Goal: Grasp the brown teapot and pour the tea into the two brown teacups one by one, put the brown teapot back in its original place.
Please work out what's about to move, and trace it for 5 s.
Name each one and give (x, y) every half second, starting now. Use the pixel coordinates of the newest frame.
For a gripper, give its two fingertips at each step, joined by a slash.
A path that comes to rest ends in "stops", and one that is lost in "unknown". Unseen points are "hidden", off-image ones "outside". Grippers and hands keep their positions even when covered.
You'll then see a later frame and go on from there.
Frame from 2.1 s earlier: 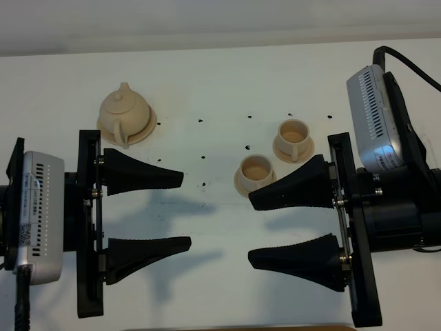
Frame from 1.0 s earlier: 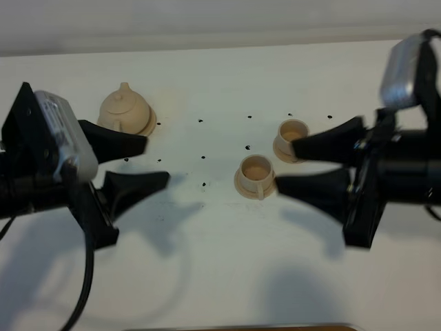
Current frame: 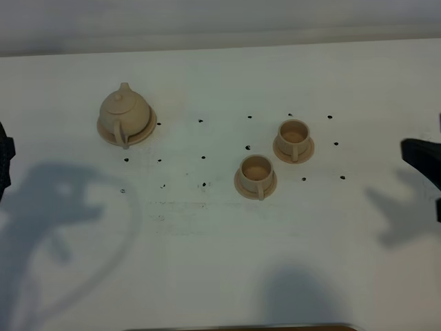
left gripper: outside outside outside outside outside outside outside outside outside (25, 140)/(67, 146) (47, 133)/(85, 135)

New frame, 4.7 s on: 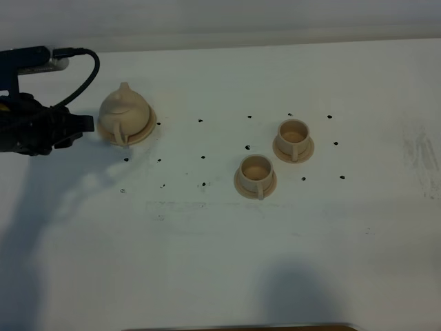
left gripper: (29, 138)/(69, 143) (57, 130)/(94, 131) (73, 127)/(108, 127) (83, 129)/(118, 128) (91, 130)/(124, 130) (93, 131)/(124, 132) (97, 130)/(125, 131) (102, 129)/(127, 130) (107, 129)/(128, 129) (112, 129)/(125, 130) (116, 129)/(122, 130)

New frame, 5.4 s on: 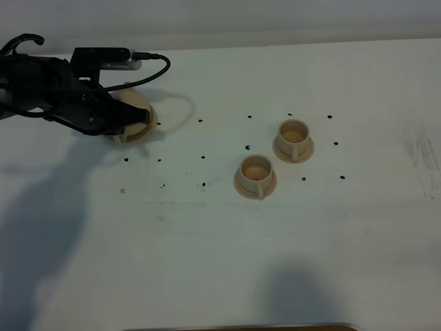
brown teapot: (126, 112) (131, 105) (152, 102) (183, 107) (201, 109) (219, 111) (232, 107) (243, 106) (247, 108) (250, 108) (254, 109)
left gripper: (115, 128)/(121, 130) (116, 120)/(122, 122) (132, 118)/(137, 121) (158, 119)/(162, 124) (174, 117)/(179, 122) (191, 115)/(195, 121) (203, 109)/(206, 115) (214, 106)/(216, 112) (218, 105)/(219, 111) (221, 103)/(222, 109) (226, 101)/(226, 107)

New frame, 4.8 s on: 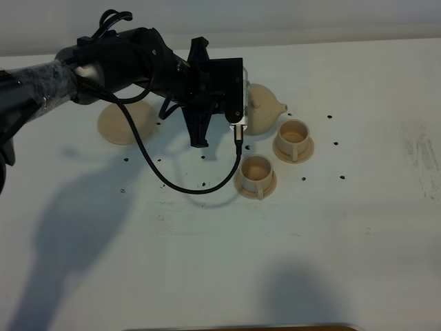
brown teapot: (254, 109) (255, 109) (257, 109) (258, 108) (259, 105) (261, 105) (262, 105) (262, 104) (264, 104) stops
left gripper: (225, 102)/(225, 108) (228, 100)/(227, 106) (230, 98)/(229, 104) (232, 94)/(230, 101) (234, 90)/(232, 96) (238, 88)/(235, 94) (241, 87)/(237, 92) (241, 85)/(238, 91) (243, 84)/(240, 90) stops

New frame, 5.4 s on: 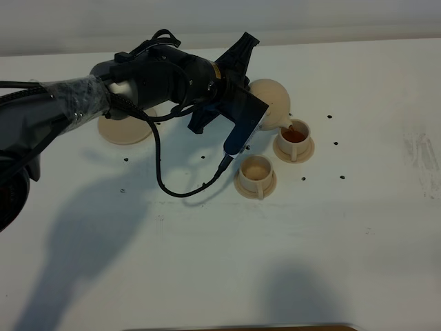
brown teapot: (265, 105) (265, 104) (265, 102) (265, 101) (266, 100) (269, 98) (270, 97) stops
left gripper: (247, 84)/(243, 90) (247, 82)/(243, 88) (247, 81)/(243, 87) (247, 80)/(243, 85) (248, 78)/(244, 84) (252, 76)/(247, 81) (252, 75)/(248, 81) (253, 75)/(249, 80) (254, 74)/(250, 79) stops

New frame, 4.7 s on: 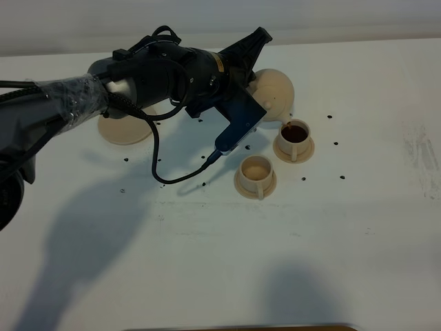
brown teapot: (270, 96) (274, 94) (274, 94) (274, 94) (274, 96) (274, 96) (262, 92) (243, 89) (233, 105) (235, 117) (238, 120)
left gripper: (255, 73)/(250, 78) (258, 72)/(254, 77) (258, 72)/(254, 77) (258, 73)/(254, 78) (256, 74)/(252, 79) (255, 74)/(251, 80) (240, 77)/(237, 83) (216, 82)/(216, 89) (207, 107)/(210, 112) (213, 120)/(217, 125) (216, 123)/(220, 128)

